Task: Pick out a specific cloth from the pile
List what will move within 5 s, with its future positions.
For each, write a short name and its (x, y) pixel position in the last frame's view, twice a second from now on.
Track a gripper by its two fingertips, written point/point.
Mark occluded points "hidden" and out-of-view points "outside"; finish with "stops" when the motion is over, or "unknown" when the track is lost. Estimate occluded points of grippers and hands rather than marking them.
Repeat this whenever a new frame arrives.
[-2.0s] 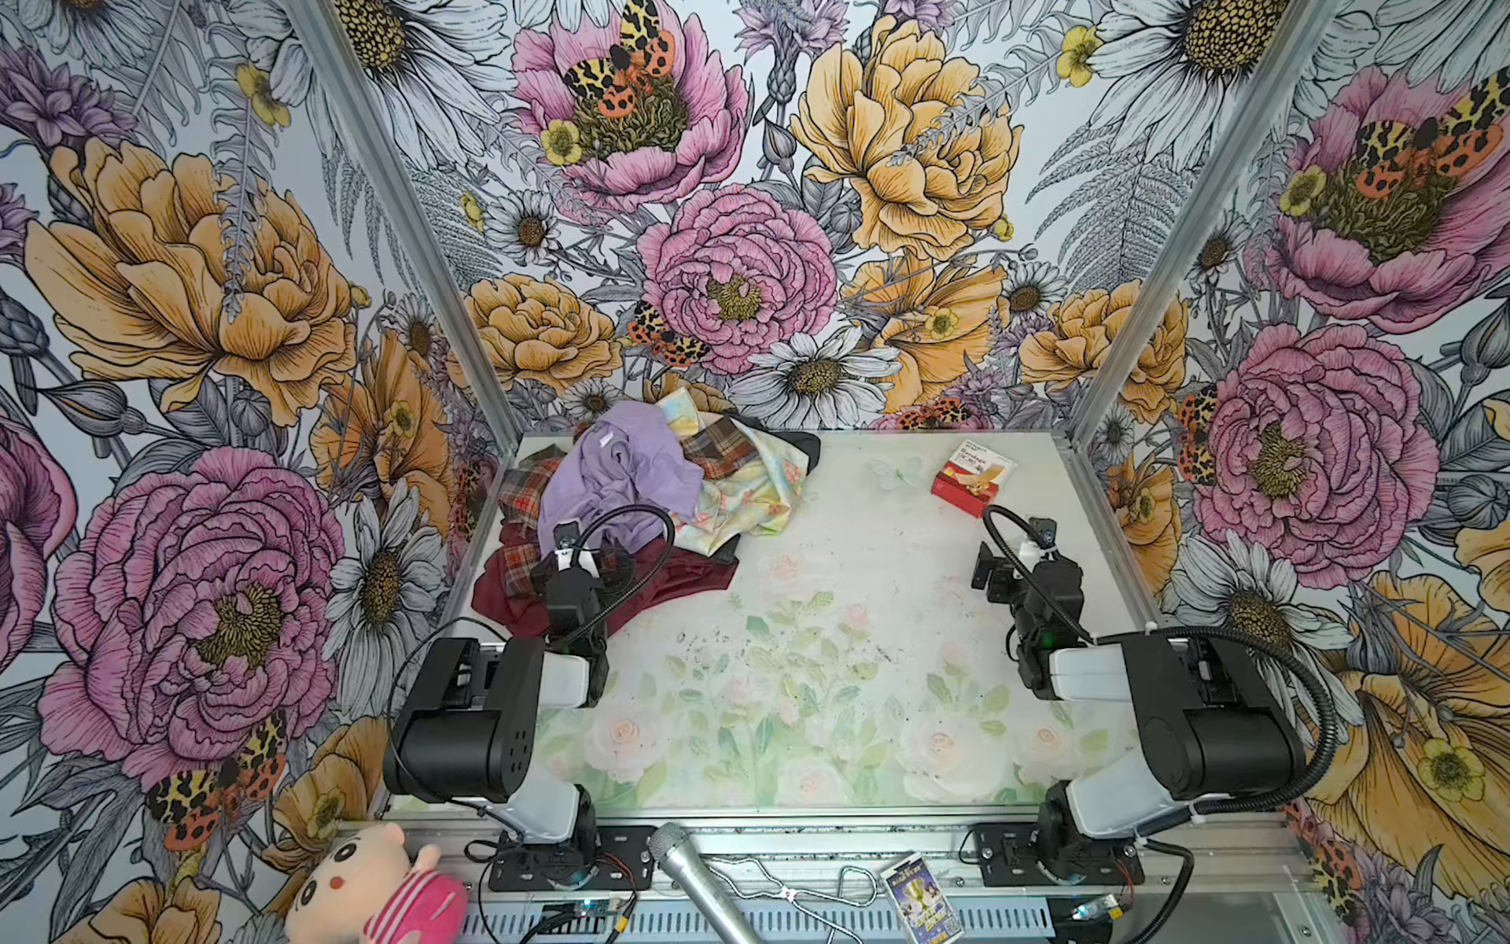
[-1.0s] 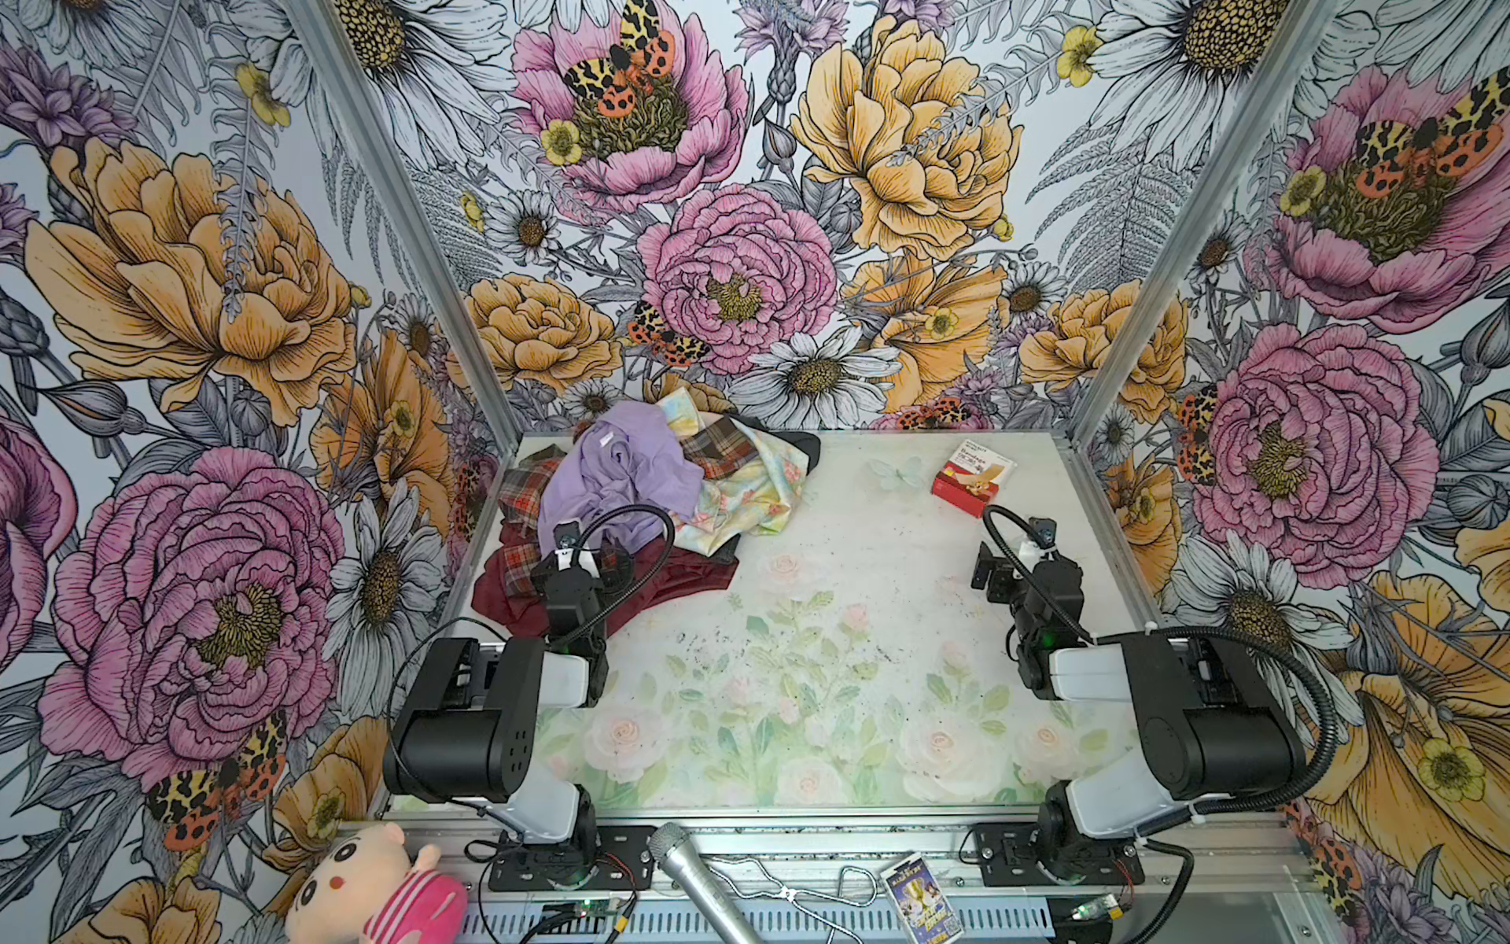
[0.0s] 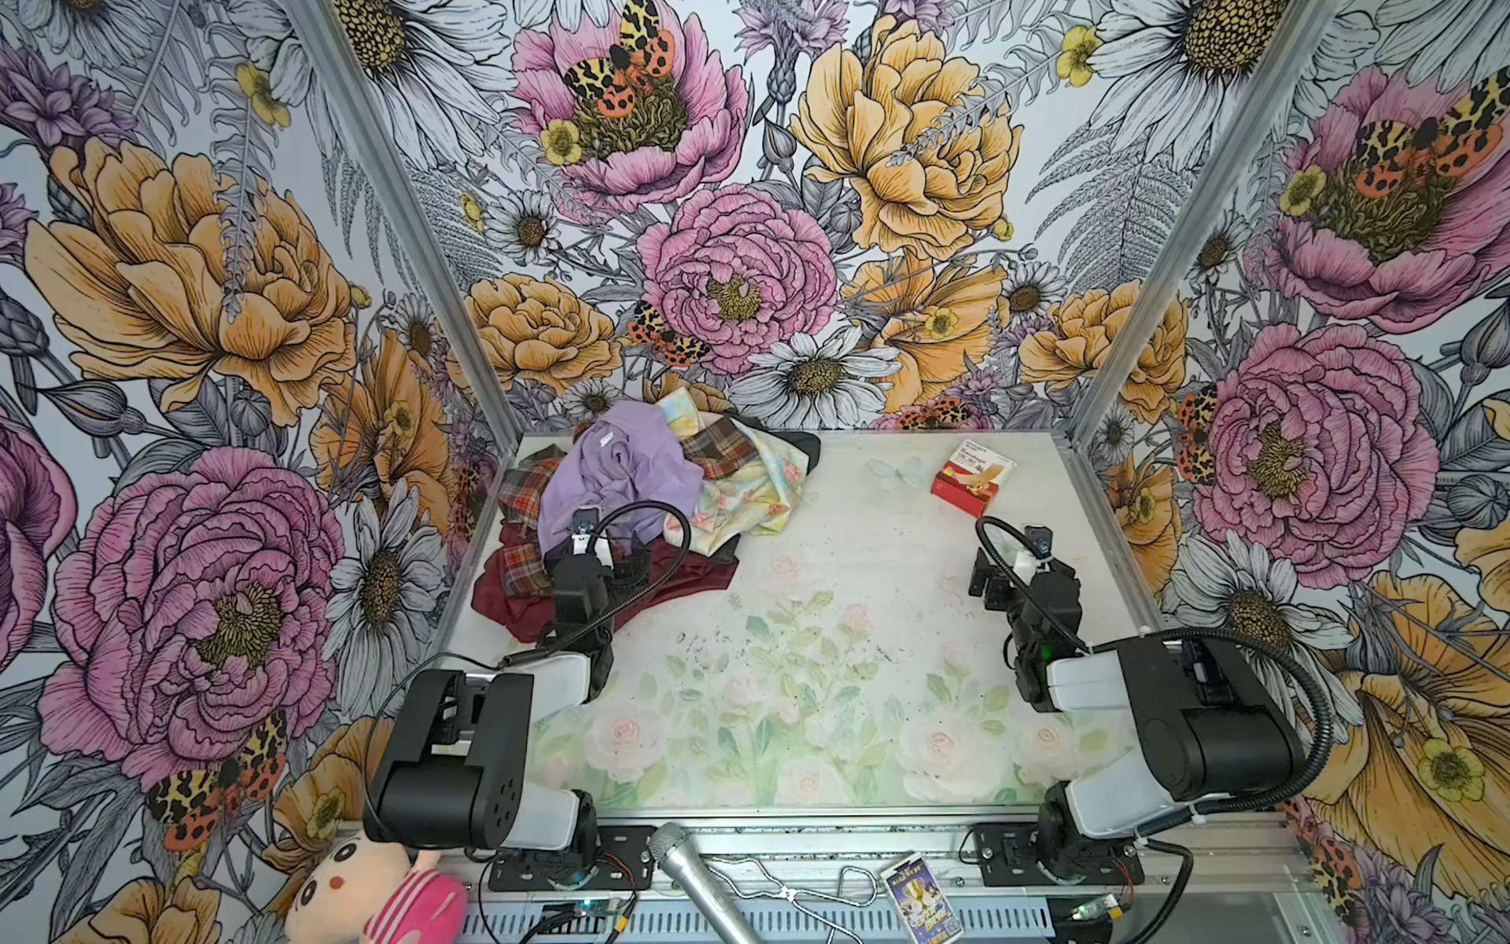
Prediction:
maroon cloth: (599, 583) (599, 583) (599, 583) (599, 583) (599, 583) (599, 583) (599, 583) (599, 582) (599, 581) (601, 576) (617, 556)
robot's left gripper: (573, 539)/(635, 535) (583, 489)/(648, 483) (616, 509)/(679, 497) (610, 599)/(668, 571) (602, 639)/(655, 603) (603, 633)/(652, 595) (606, 618)/(653, 579) (618, 606)/(661, 568) (641, 596)/(650, 588) (640, 559)/(642, 558) (616, 487)/(617, 485)
robot's right gripper: (980, 551)/(1042, 556) (987, 548)/(1050, 556) (978, 521)/(1042, 529) (848, 542)/(903, 539) (788, 566)/(840, 557) (784, 566)/(837, 555) (784, 576)/(837, 561) (797, 579)/(850, 562) (805, 573)/(857, 558) (814, 568)/(864, 555) (809, 560)/(861, 547)

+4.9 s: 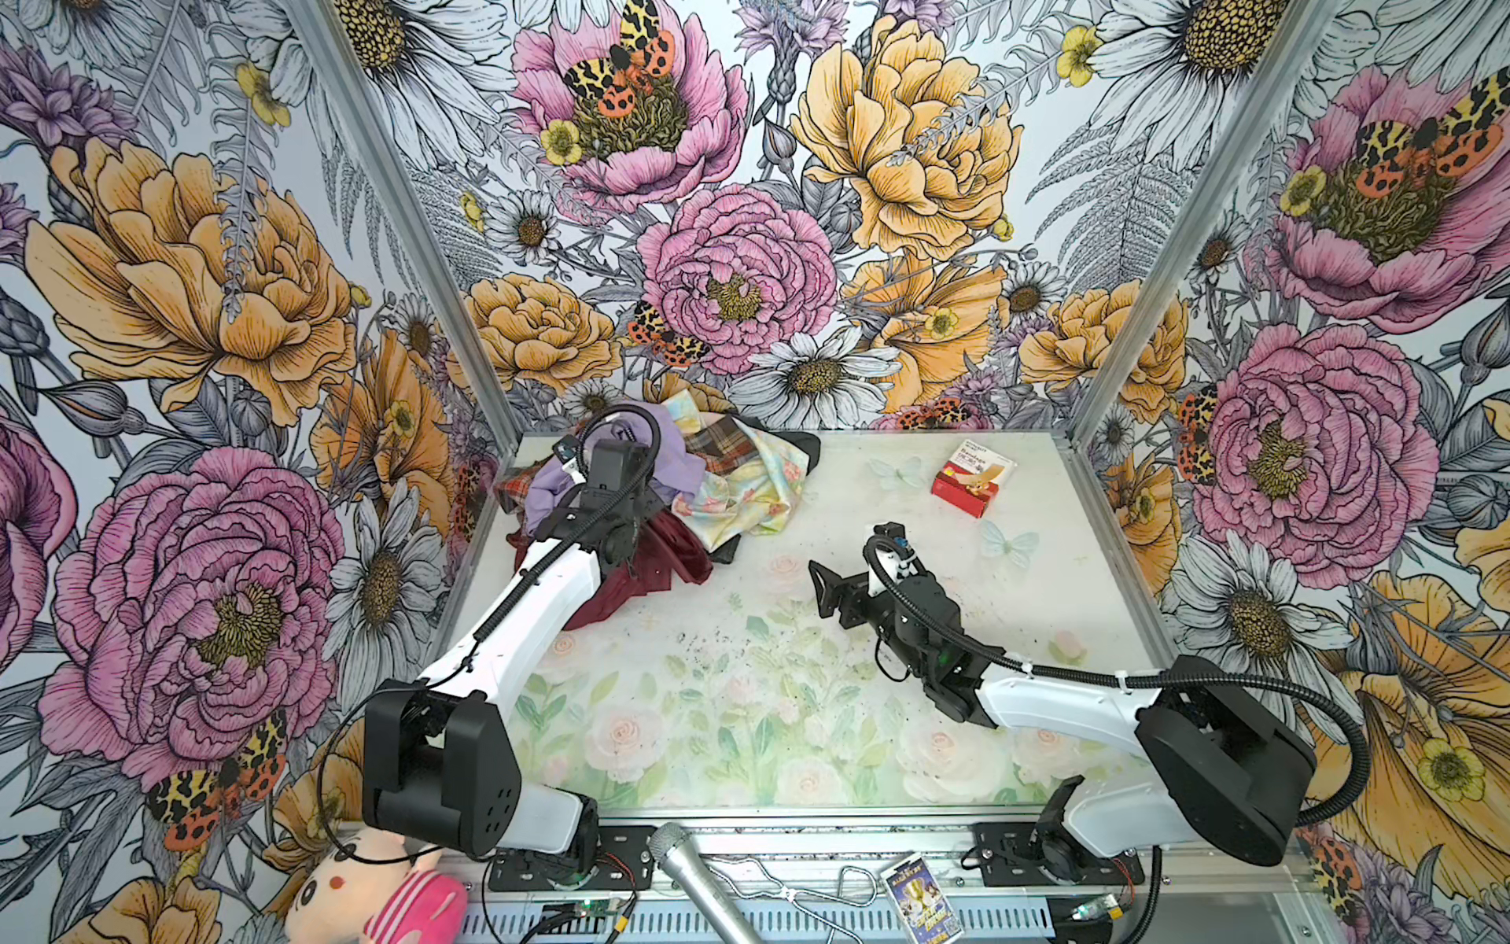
maroon cloth: (616, 562) (623, 533) (635, 493) (660, 462) (685, 464) (709, 457) (738, 445) (795, 426) (877, 406) (974, 427) (1057, 479)
robot's left gripper: (623, 497)/(624, 496) (601, 429)/(602, 428) (608, 376)/(610, 375) (634, 340)/(636, 339) (706, 374)/(707, 374) (711, 419)/(713, 419) (670, 459)/(679, 456) (664, 459)/(696, 451) (693, 473)/(753, 472) (757, 473)/(816, 487) (770, 495)/(827, 515)
robot's right gripper: (811, 564)/(862, 551) (802, 558)/(854, 544) (784, 521)/(837, 506) (715, 495)/(768, 470) (673, 476)/(725, 453) (720, 422)/(722, 422) (753, 394)/(755, 395) (834, 358)/(834, 360) (911, 324)/(910, 326) (1004, 361)/(1004, 363) (1128, 423)/(1128, 425)

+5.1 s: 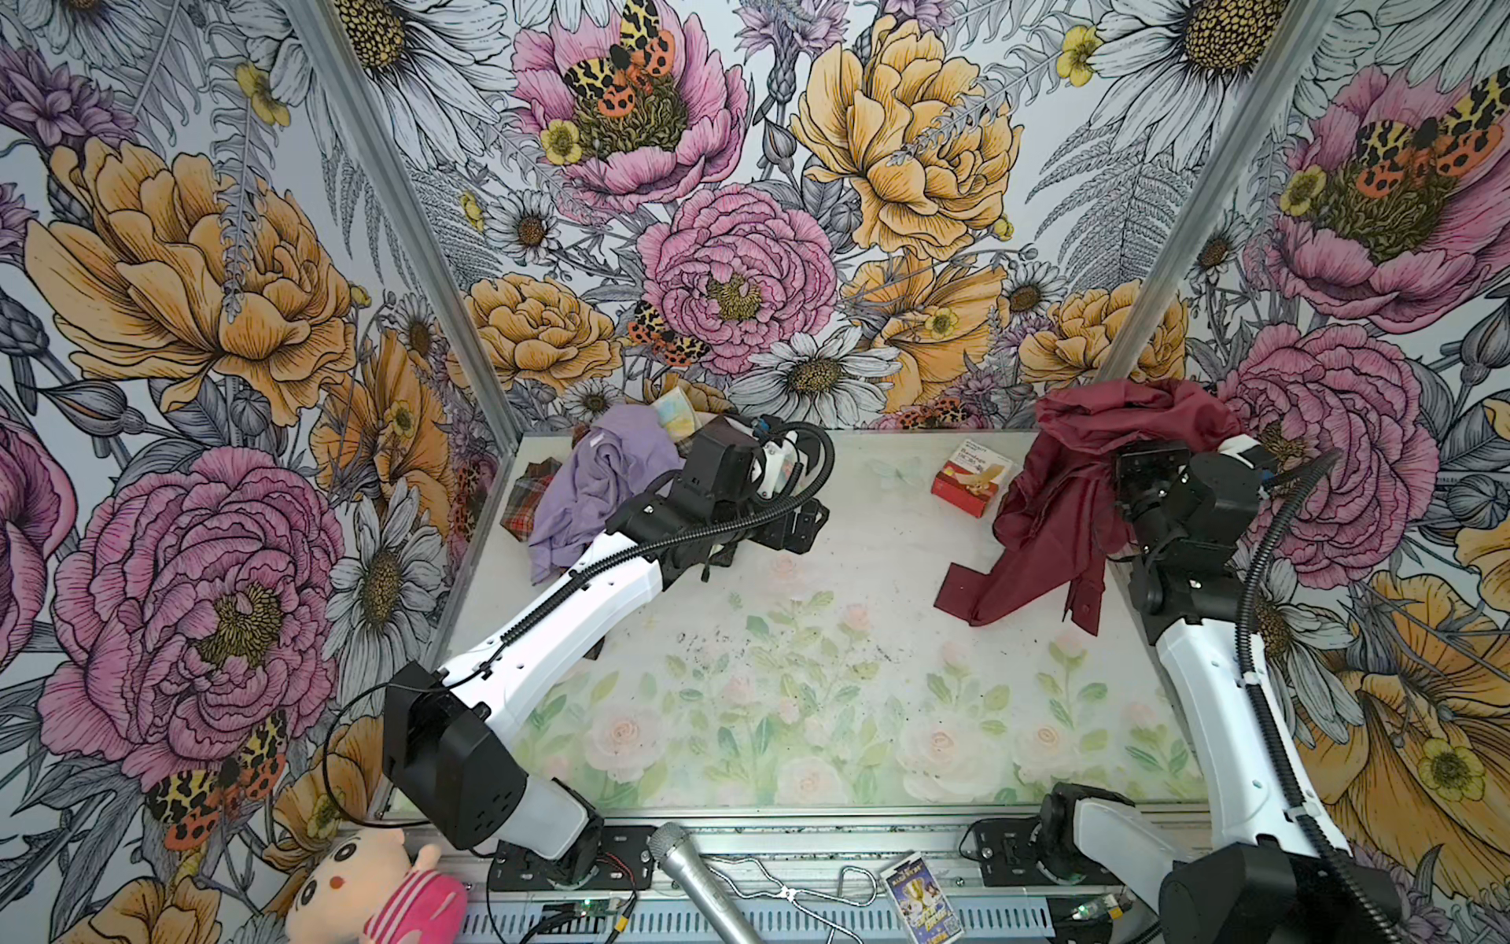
maroon cloth: (1073, 489) (1073, 505) (1058, 532) (1024, 569) (1006, 591) stops
robot's left gripper: (768, 496)/(826, 515) (766, 494)/(824, 514) (766, 494)/(823, 514) (754, 489)/(813, 508) (751, 488)/(810, 506) (746, 486)/(804, 503) (725, 478)/(783, 489) (717, 476)/(774, 484) (714, 478)/(772, 485) (708, 478)/(766, 485) (657, 473)/(723, 479)
robot's right gripper: (1129, 426)/(1129, 428) (1161, 393)/(1161, 396) (1107, 479)/(1108, 481) (1067, 528)/(1068, 530) (1026, 583)/(1028, 585) (1008, 612)/(1010, 613) (997, 605)/(1013, 614) (997, 591)/(1022, 604) (999, 558)/(1028, 572) (1006, 506)/(1047, 523) (1014, 474)/(1081, 494)

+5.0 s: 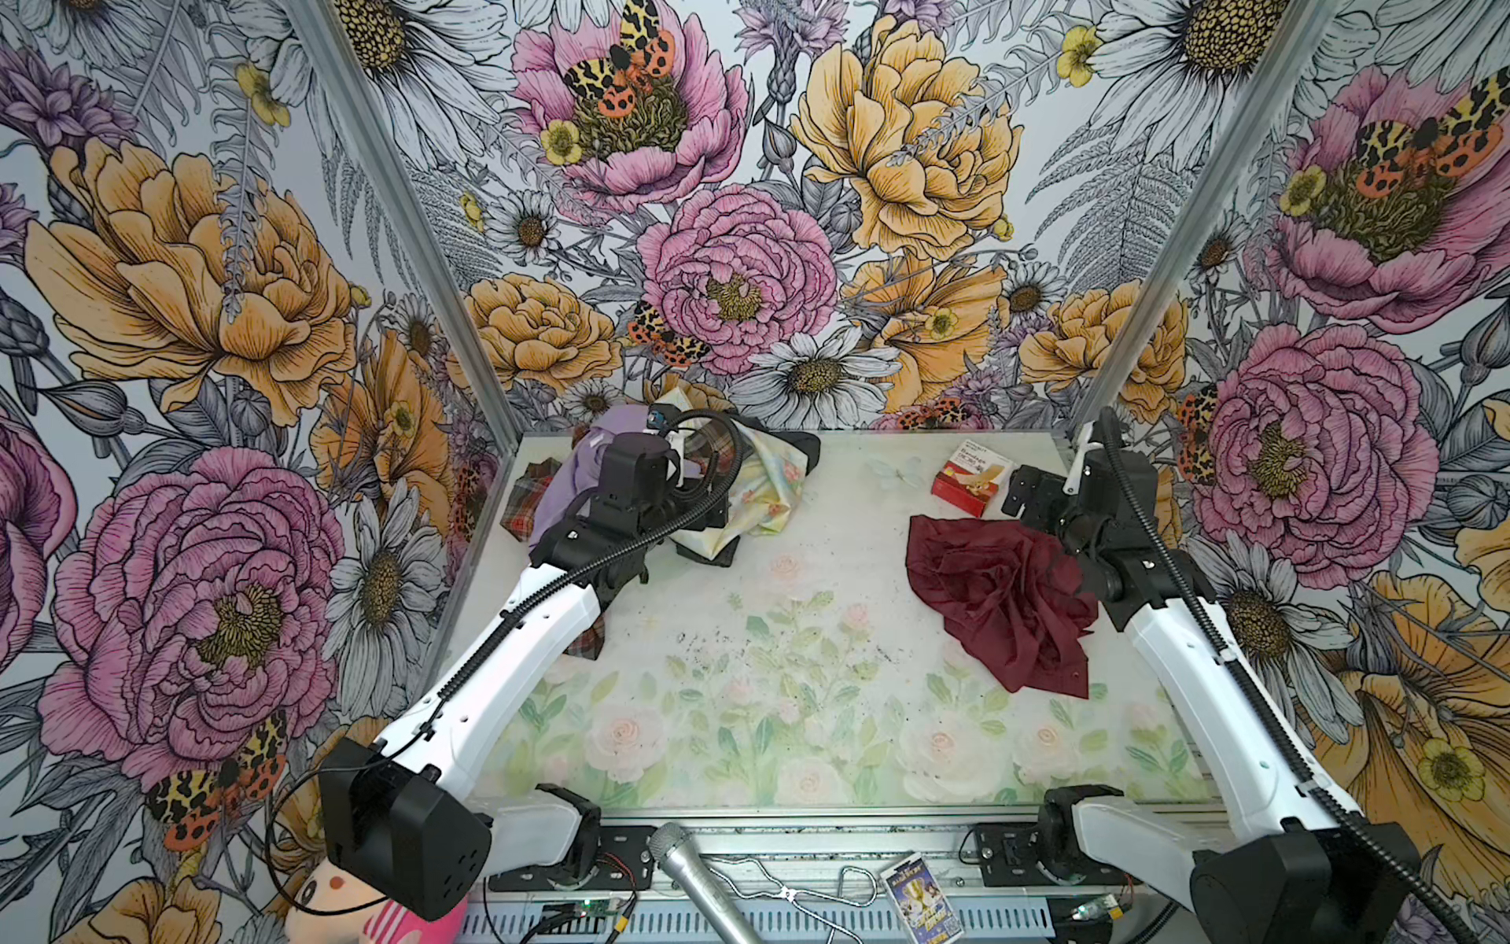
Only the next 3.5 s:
robot's left gripper: (661, 473)/(726, 479) (565, 502)/(632, 489) (538, 544)/(600, 527) (545, 556)/(606, 541) stops
robot's right gripper: (1014, 475)/(1079, 494) (1025, 493)/(1096, 510) (1015, 529)/(1082, 546) (1005, 546)/(1071, 559) (1003, 550)/(1068, 562) (992, 551)/(1053, 561) (988, 543)/(1049, 551) (982, 544)/(1043, 549)

